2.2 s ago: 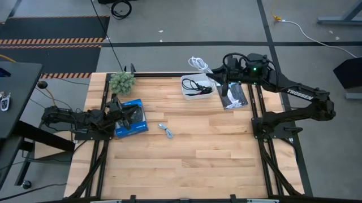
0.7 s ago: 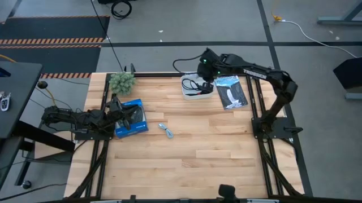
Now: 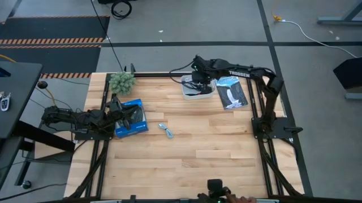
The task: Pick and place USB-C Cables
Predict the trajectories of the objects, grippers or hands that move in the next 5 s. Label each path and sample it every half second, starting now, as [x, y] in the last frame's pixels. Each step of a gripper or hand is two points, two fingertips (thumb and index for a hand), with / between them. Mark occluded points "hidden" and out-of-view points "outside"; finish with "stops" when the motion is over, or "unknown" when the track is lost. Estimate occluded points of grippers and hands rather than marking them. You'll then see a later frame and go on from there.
right gripper: [197, 86]/[198, 83] [196, 89]/[196, 85] [195, 90]/[196, 87] [196, 90]/[197, 86] [194, 87]/[195, 83] [198, 90]/[199, 86] [195, 86]/[197, 83] [193, 82]/[194, 79] [184, 84]/[186, 81] [173, 94]/[174, 90] [161, 101]/[163, 96]
human hand: [222, 201]/[226, 193] [218, 200]/[222, 192] [217, 200]/[219, 191] [220, 201]/[223, 192] outside outside outside outside outside outside outside

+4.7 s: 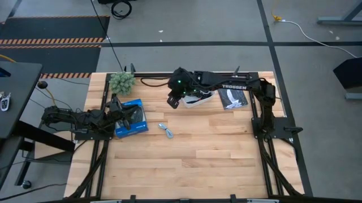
small grey bundled cable: [166, 130] [166, 130] [166, 130] [166, 130] [166, 130] [165, 130] [165, 128] [165, 128] [165, 122] [170, 100] [184, 86]
right gripper: [169, 97]/[170, 92] [159, 104]/[161, 99] [162, 113]/[164, 108] [162, 125]/[166, 117] [160, 129]/[164, 118] [160, 130]/[164, 121] [164, 130]/[165, 124] [166, 130]/[166, 127] [166, 123]/[166, 120] [171, 101]/[171, 99] [185, 86]/[185, 84]

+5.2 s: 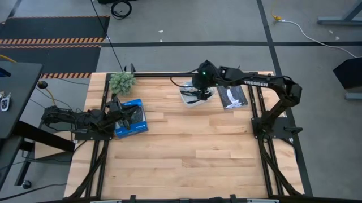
small grey bundled cable: [191, 85] [194, 96] [193, 99] [194, 99] stops
right gripper: [192, 85]/[193, 83] [193, 95]/[193, 93] [191, 97]/[191, 95] [192, 96]/[192, 94] [191, 99]/[190, 95] [192, 99]/[191, 94] [189, 94]/[189, 88] [180, 76]/[180, 71] [177, 64]/[178, 60] [194, 55]/[195, 54] [221, 51]/[222, 50]

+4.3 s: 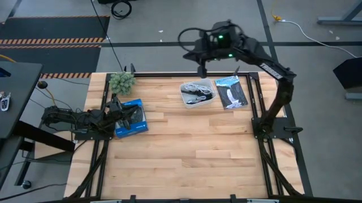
right gripper: [183, 57]/[184, 55] [210, 53]/[211, 51] [238, 49]/[238, 47] [263, 50]/[264, 48] [278, 58]/[278, 57] [273, 69]/[274, 67] [260, 79]/[261, 77] [245, 88]/[247, 86] [236, 92]/[237, 91] [232, 93]/[234, 91] [227, 101]/[228, 99]

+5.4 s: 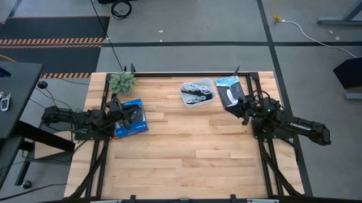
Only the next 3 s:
left gripper: [139, 106]/[138, 104] [139, 106]/[138, 104] [139, 106]/[138, 104] [135, 102]/[134, 101] [132, 100]/[132, 98] stops

